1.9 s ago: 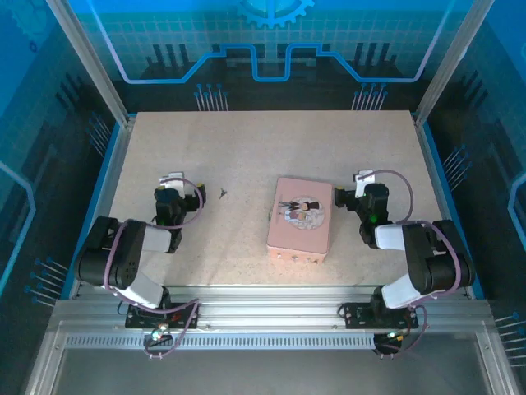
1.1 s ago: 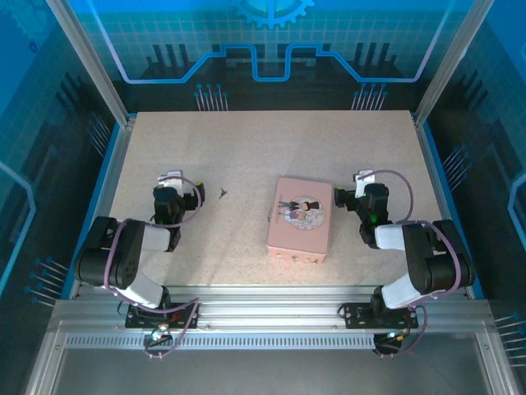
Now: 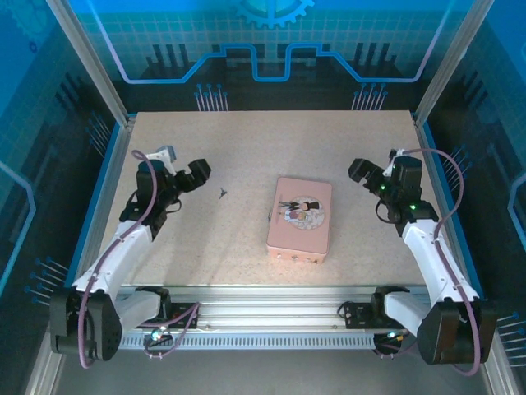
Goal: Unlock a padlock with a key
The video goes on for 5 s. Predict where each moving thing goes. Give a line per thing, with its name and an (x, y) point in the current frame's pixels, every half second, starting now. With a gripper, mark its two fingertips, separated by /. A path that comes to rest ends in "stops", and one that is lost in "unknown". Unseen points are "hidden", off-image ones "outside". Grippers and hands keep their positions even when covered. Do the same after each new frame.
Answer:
pink tin box: (300, 219) (300, 219) (300, 219) (296, 216) (292, 213) (288, 211) (287, 211) (281, 211) (274, 203) (272, 195) (272, 193)
small blue padlock: (270, 216) (270, 216) (270, 216) (268, 221) (266, 226) (265, 230) (265, 230) (265, 235) (265, 228) (269, 221) (270, 220)
robot's left gripper: (178, 171)/(202, 162) (238, 214)/(259, 211) (264, 229)/(285, 230) (275, 236)/(293, 237) (276, 236)/(297, 238) (238, 197)/(263, 195) (247, 179)/(271, 178) (246, 187)/(268, 186) (242, 195)/(263, 192) (254, 189)/(274, 186) (239, 181)/(261, 177)
robot's right gripper: (359, 163)/(382, 179) (333, 193)/(354, 209) (315, 195)/(335, 209) (296, 174)/(315, 186) (282, 167)/(303, 176) (315, 192)/(339, 205) (315, 219)/(336, 236) (306, 208)/(325, 224) (295, 184)/(313, 197) (293, 169)/(312, 182) (302, 166)/(322, 178)

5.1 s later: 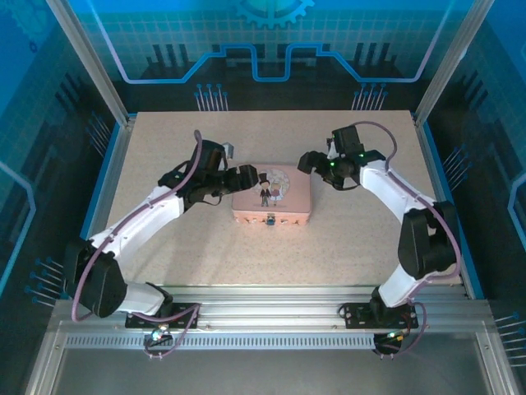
robot's left gripper: (230, 179)/(252, 175) (208, 189)/(226, 182) (214, 186)/(227, 180) (213, 195)/(224, 189) (214, 193)/(225, 187) (216, 191)/(220, 189) (216, 190)/(217, 190) (212, 170)/(212, 170) (248, 168)/(248, 168) (278, 174)/(278, 174) (283, 176)/(283, 176)
robot's right gripper: (304, 166)/(324, 178) (285, 186)/(306, 188) (271, 198)/(293, 195) (271, 199)/(293, 196) (271, 199)/(293, 196) (271, 200)/(293, 197) (272, 200)/(293, 197) (275, 196)/(296, 194) (275, 192)/(289, 188) (278, 188)/(289, 183) (281, 184)/(286, 181)

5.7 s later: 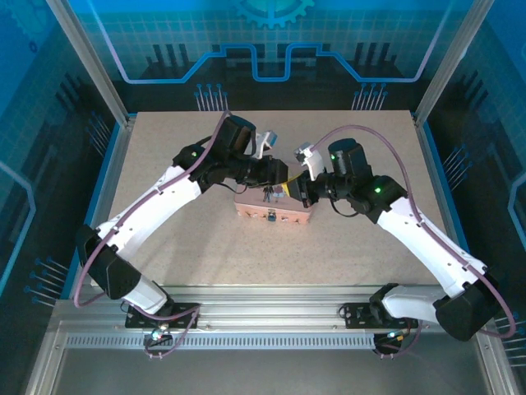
small metal key: hidden (285, 182) (287, 181) (289, 179) (291, 178) (289, 199) (287, 221) (287, 225) (287, 225) (287, 225) hidden
robot's left gripper: (280, 176)/(287, 176) (268, 173)/(278, 173) (276, 174)/(283, 175) (283, 172)/(286, 173) (287, 172)/(287, 172) (288, 175)/(288, 175) (267, 187)/(278, 187) (246, 217)/(259, 215) (243, 215)/(255, 212) (242, 207)/(255, 205) (239, 212)/(252, 209)
robot's right gripper: (286, 183)/(287, 183) (298, 172)/(298, 172) (293, 168)/(294, 168) (293, 169)/(293, 168) (294, 168)/(295, 167) (301, 166)/(303, 166) (298, 192)/(304, 191) (288, 227)/(296, 227) (287, 218)/(294, 218) (287, 215)/(295, 214) (284, 224)/(294, 222)

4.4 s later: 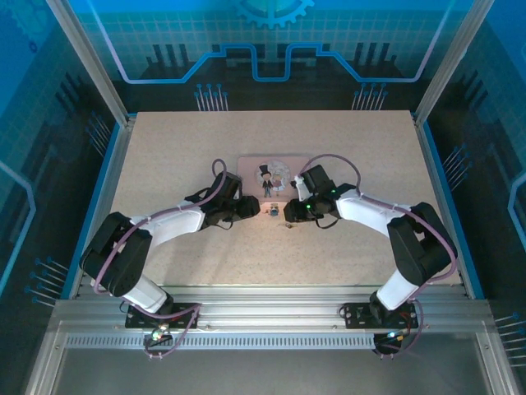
small metal key: (287, 225) hidden hidden hidden (278, 203) (285, 194) (287, 193) (288, 192) stops
robot's left gripper: (242, 207)/(255, 205) (240, 211)/(253, 208) (236, 216)/(249, 212) (235, 217)/(248, 214) (233, 206)/(246, 203) (249, 185)/(262, 181) (271, 184)/(281, 181) (283, 181)/(284, 181) (280, 177)/(281, 177) stops
robot's right gripper: (288, 214)/(295, 214) (285, 221)/(294, 220) (283, 224)/(292, 222) (281, 224)/(281, 224) (284, 199)/(285, 199) (291, 189)/(292, 188) (292, 188)/(292, 188) (293, 186)/(293, 186) (303, 180)/(312, 179) (298, 175)/(302, 176) (291, 178)/(293, 178)

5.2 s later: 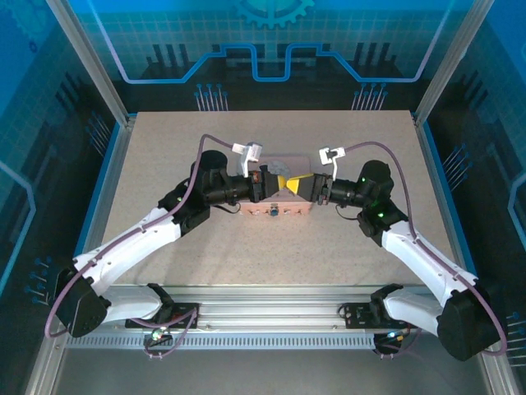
small metal key: (287, 187) (285, 186) (283, 185) (282, 184) (289, 180) (304, 173) (316, 165) (322, 155) (319, 152) (316, 152) (315, 152)
robot's left gripper: (282, 176)/(282, 176) (281, 173)/(281, 173) (274, 172)/(281, 173) (276, 172)/(279, 172) (277, 172)/(281, 172) (258, 186)/(278, 187) (261, 210)/(284, 214) (266, 207)/(289, 212) (268, 208)/(291, 214) (278, 207)/(294, 213) (280, 203)/(291, 208)
robot's right gripper: (289, 180)/(290, 180) (288, 182)/(288, 182) (288, 181)/(288, 181) (289, 180)/(289, 180) (289, 179)/(290, 179) (311, 171)/(311, 171) (324, 164)/(325, 164) (328, 156)/(329, 156) (325, 150)/(326, 150) (321, 152)/(322, 152) (320, 152)/(321, 153)

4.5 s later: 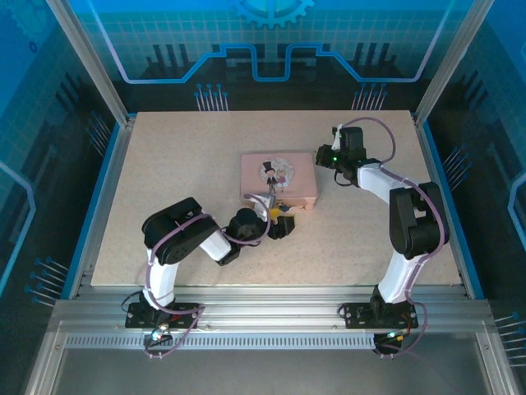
robot's left gripper: (278, 207)/(294, 213) (280, 203)/(291, 208) (270, 204)/(289, 210) (278, 199)/(298, 206) (282, 198)/(296, 203) (277, 198)/(295, 204) (274, 201)/(294, 208) (267, 199)/(288, 205) (264, 194)/(285, 199) (267, 197)/(288, 201) (274, 199)/(293, 205)
robot's right gripper: (321, 152)/(322, 152) (320, 152)/(321, 153) (319, 153)/(320, 153) (314, 154)/(315, 154) (311, 157)/(312, 157) (313, 144)/(314, 144) (315, 129)/(315, 129) (311, 137)/(311, 137) (313, 143)/(313, 143) (310, 143)/(311, 143) (308, 143)/(308, 143)

